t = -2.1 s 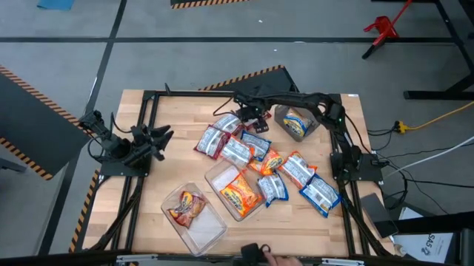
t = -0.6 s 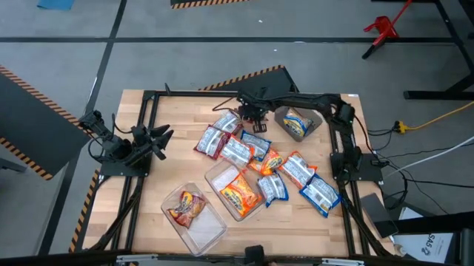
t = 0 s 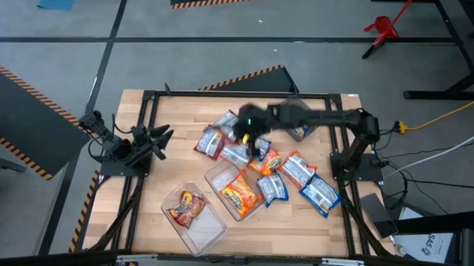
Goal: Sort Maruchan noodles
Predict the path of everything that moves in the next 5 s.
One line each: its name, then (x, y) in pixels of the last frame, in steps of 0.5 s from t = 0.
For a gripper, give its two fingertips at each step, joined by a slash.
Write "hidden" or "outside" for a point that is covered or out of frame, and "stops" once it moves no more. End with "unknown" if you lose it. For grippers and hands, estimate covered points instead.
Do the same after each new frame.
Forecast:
dark red snack bag: (230, 129) (212, 192) (199, 216) (199, 216) (200, 221) (200, 226) stops
robot's right gripper: (235, 141)/(235, 141) (218, 195)/(218, 195) (203, 220)/(203, 220) (207, 218)/(207, 216) (209, 217)/(207, 208) (213, 159)/(213, 141) (239, 143)/(242, 126) (239, 147)/(243, 133) (234, 152)/(238, 138) (236, 146)/(237, 144) (236, 132)/(236, 132)

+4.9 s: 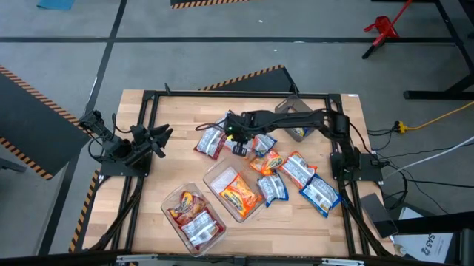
orange snack bag with white label: (238, 144) (232, 159) (229, 172) (229, 179) (230, 184) (230, 185) (230, 185) (229, 182) (228, 180) stops
robot's right gripper: (237, 137)/(237, 137) (228, 135)/(228, 135) (225, 172)/(225, 172) (225, 176)/(225, 176) (226, 181)/(226, 181) (228, 185)/(227, 185) (228, 186)/(222, 179) (222, 188)/(217, 181) (225, 183)/(222, 176) (217, 180)/(214, 172) (213, 167)/(210, 157)

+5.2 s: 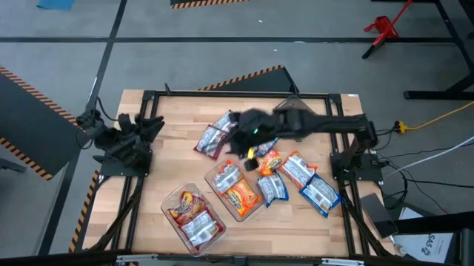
robot's left gripper: (163, 117)/(164, 122) (159, 114)/(158, 119) (163, 129)/(160, 135) (165, 133)/(162, 138) (164, 126)/(163, 131) (162, 119)/(163, 124) (162, 118)/(162, 123) (162, 120)/(162, 125) (165, 127)/(165, 133) (170, 133)/(170, 139) (172, 138)/(172, 144)
robot's right gripper: (225, 152)/(222, 142) (254, 125)/(252, 115) (258, 128)/(256, 121) (250, 144)/(247, 138) (228, 137)/(226, 128) (226, 133)/(225, 125) (233, 122)/(231, 113) (271, 117)/(269, 107) (277, 130)/(274, 122) (269, 128)/(267, 121) (274, 146)/(275, 140)

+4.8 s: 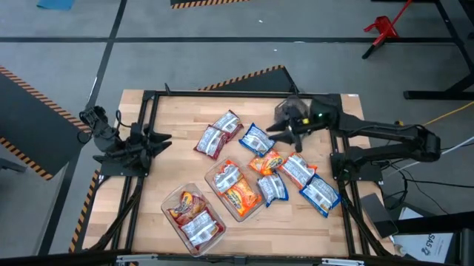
orange snack bag with white label: (298, 170) (298, 170) (298, 170) (298, 170) (298, 170) (294, 166) (277, 147) (255, 161) (244, 172) (244, 185) (245, 194)
robot's right gripper: (268, 139)/(266, 132) (294, 161)/(299, 154) (301, 161)/(310, 152) (297, 168)/(307, 159) (298, 172)/(306, 166) (296, 165)/(297, 165) (284, 147)/(284, 147) (253, 161)/(253, 159) (243, 170)/(242, 168) (244, 182)/(243, 180) (246, 197)/(245, 196)

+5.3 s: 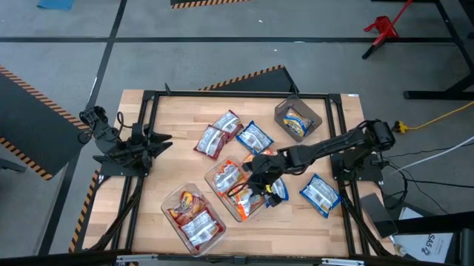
orange Cheetos bag: (260, 161) (260, 161) (260, 161) (260, 161) (260, 161) (260, 161) (260, 161) (259, 161) (258, 159) (257, 158) (249, 162)
robot's right gripper: (248, 198)/(247, 197) (251, 196)/(250, 195) (252, 197)/(248, 191) (241, 193)/(238, 187) (242, 196)/(239, 191) (251, 175)/(249, 169) (276, 169)/(276, 158) (264, 167)/(265, 153) (266, 162)/(267, 159) (261, 163)/(261, 162) (255, 153)/(255, 152)

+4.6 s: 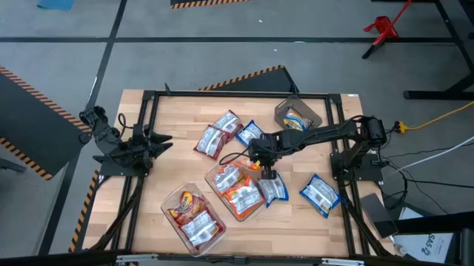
orange Cheetos bag: (257, 157) (247, 164) (237, 170) (231, 174) (230, 177) stops
robot's right gripper: (260, 161)/(260, 161) (252, 152)/(252, 151) (231, 170)/(231, 168) (235, 177)/(233, 171) (229, 186)/(225, 176) (231, 187)/(231, 186) (235, 161)/(235, 160) (257, 152)/(257, 140) (258, 152)/(258, 140) (258, 145)/(258, 144) (254, 132)/(254, 132)

